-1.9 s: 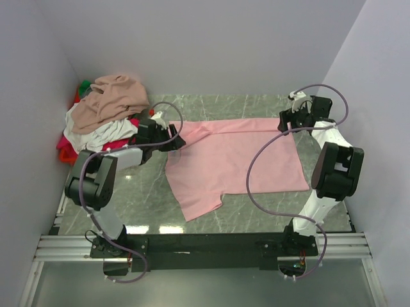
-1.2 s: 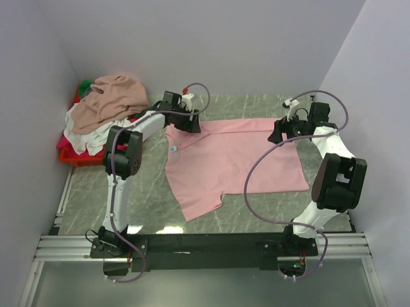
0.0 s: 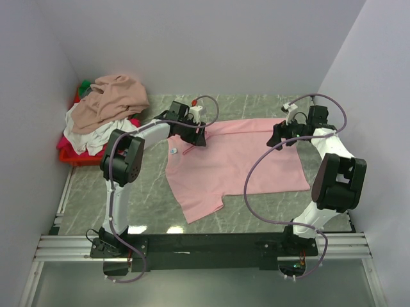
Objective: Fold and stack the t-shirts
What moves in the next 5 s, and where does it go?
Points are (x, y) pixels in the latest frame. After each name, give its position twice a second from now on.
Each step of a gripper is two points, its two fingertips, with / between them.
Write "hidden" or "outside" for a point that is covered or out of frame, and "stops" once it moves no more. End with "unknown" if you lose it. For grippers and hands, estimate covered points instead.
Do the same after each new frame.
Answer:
robot's left gripper: (197, 141)/(206, 145) (206, 143)/(214, 148) (202, 143)/(211, 147) (214, 128)/(216, 129) (212, 142)/(213, 142) (190, 119)/(199, 119) (169, 130)/(175, 126) (168, 133)/(174, 128) (170, 128)/(171, 128) (168, 123)/(170, 122) (162, 115)/(173, 110)
robot's right gripper: (267, 144)/(278, 136) (267, 144)/(278, 137) (267, 145)/(278, 138) (266, 146)/(277, 139) (266, 146)/(277, 139) (269, 145)/(280, 139) (269, 145)/(280, 139) (269, 145)/(280, 139) (271, 145)/(283, 139) (274, 145)/(287, 141) (274, 152)/(285, 142)

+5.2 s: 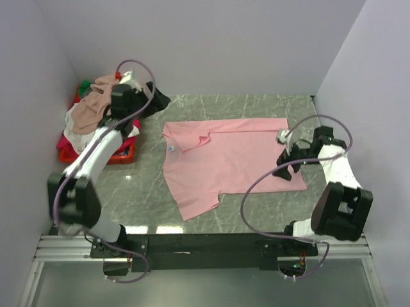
pink t-shirt: (227, 160) (227, 160) (227, 160) (227, 160) (227, 160) (227, 159) (227, 159) (228, 158) (229, 153) (229, 149) (230, 146)
robot's left gripper: (152, 107)/(169, 100) (170, 206)/(182, 199) (175, 221)/(185, 213) (185, 218)/(188, 215) (185, 211)/(185, 211) (185, 209)/(185, 209) (185, 209)/(185, 209) (184, 194)/(184, 194) (182, 172)/(182, 172) (185, 154)/(185, 154) (189, 137)/(189, 137)
robot's right gripper: (272, 173)/(279, 158) (273, 185)/(280, 169) (275, 188)/(284, 173) (274, 186)/(284, 172) (282, 193)/(286, 176) (296, 194)/(298, 180) (296, 191)/(296, 188) (295, 176)/(295, 176) (294, 165)/(294, 165) (288, 153)/(288, 153) (288, 147)/(288, 147)

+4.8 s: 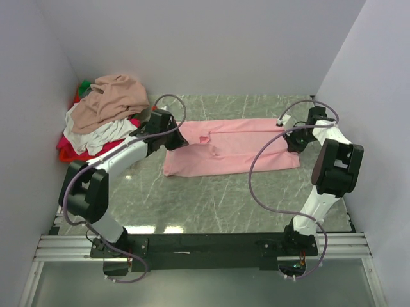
robot's left gripper: (187, 143)/(187, 143) (188, 135)/(188, 135) (189, 126)/(189, 126) (183, 125)/(191, 121) (166, 136)/(177, 131) (163, 162)/(172, 157) (168, 156)/(168, 156) (160, 167)/(168, 163) (154, 168)/(164, 163) (151, 160)/(164, 153) (153, 154)/(167, 148)
robot's right gripper: (288, 150)/(288, 150) (287, 146)/(287, 146) (288, 144)/(288, 144) (286, 142)/(290, 138) (275, 151)/(281, 146) (274, 160)/(280, 157) (277, 160)/(283, 156) (286, 157)/(294, 155) (290, 161)/(299, 159) (291, 159)/(296, 158) (295, 173)/(295, 173)

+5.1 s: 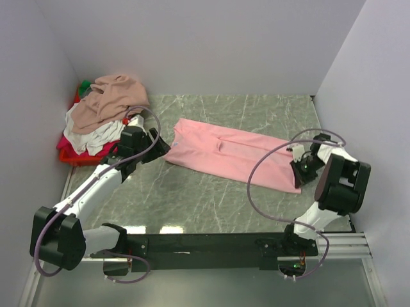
pink t-shirt: (234, 155) (238, 159) (238, 159) (239, 158) (240, 157) (252, 154) (258, 153) (257, 153) (249, 157) (234, 163) (228, 166)
robot's left gripper: (156, 153)/(170, 147) (155, 152)/(171, 145) (156, 168)/(169, 159) (159, 169)/(172, 160) (160, 168)/(172, 159) (181, 158)/(192, 150) (193, 138)/(203, 131) (189, 133)/(195, 128) (187, 127)/(193, 123) (173, 118)/(184, 113) (147, 100)/(166, 99)
robot's right gripper: (297, 187)/(297, 187) (270, 140)/(279, 132) (222, 125)/(231, 120) (224, 134)/(230, 131) (230, 132)/(230, 132) (257, 128)/(265, 128) (259, 161)/(269, 150) (259, 189)/(267, 178) (254, 184)/(254, 184) (210, 189)/(211, 185) (219, 178)/(222, 162)

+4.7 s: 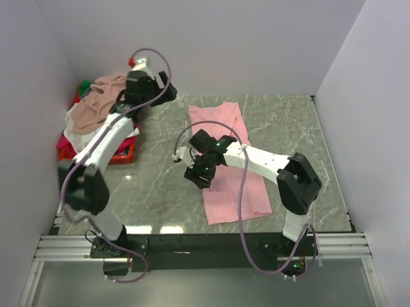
pink t-shirt: (228, 166) (228, 166) (228, 166) (228, 166) (228, 165) (227, 161) (223, 145) (222, 139) stops
robot's left gripper: (157, 97)/(175, 91) (188, 148)/(201, 160) (215, 210)/(216, 229) (216, 210)/(216, 221) (215, 214)/(215, 216) (215, 207)/(215, 207) (207, 158)/(207, 158) (203, 142)/(203, 142) (192, 130)/(203, 143) (199, 140)/(206, 159) (203, 163)/(206, 178)
robot's right gripper: (200, 188)/(203, 177) (252, 184)/(255, 164) (262, 214)/(258, 197) (264, 218)/(260, 201) (266, 219)/(261, 205) (259, 206)/(259, 206) (248, 151)/(248, 151) (242, 133)/(242, 133) (240, 132)/(244, 124) (253, 167)/(253, 154) (251, 167)/(250, 155)

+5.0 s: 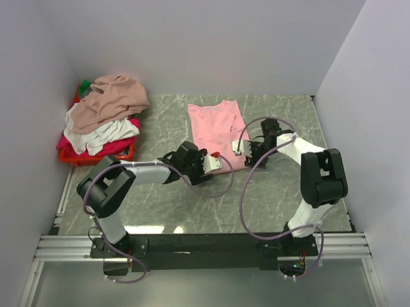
pink t-shirt: (220, 138) (219, 137) (220, 137) (226, 156) (228, 161) (223, 141) (222, 131) (220, 118) (221, 117) (220, 113) (219, 111)
robot's left gripper: (202, 163)/(206, 178) (205, 165)/(207, 174) (206, 164)/(207, 173) (208, 184)/(208, 184) (207, 199)/(207, 199) (198, 138)/(198, 138) (197, 129)/(197, 129) (198, 106)/(198, 106) (198, 110)/(198, 110) (197, 101)/(197, 101) (195, 101)/(195, 101)
robot's right gripper: (251, 167)/(250, 155) (251, 164)/(250, 156) (251, 162)/(251, 160) (256, 178)/(256, 178) (260, 189)/(260, 189) (245, 129)/(245, 129) (244, 126)/(244, 126) (243, 106)/(243, 106) (243, 108)/(243, 108) (243, 102)/(243, 102) (241, 101)/(241, 101)

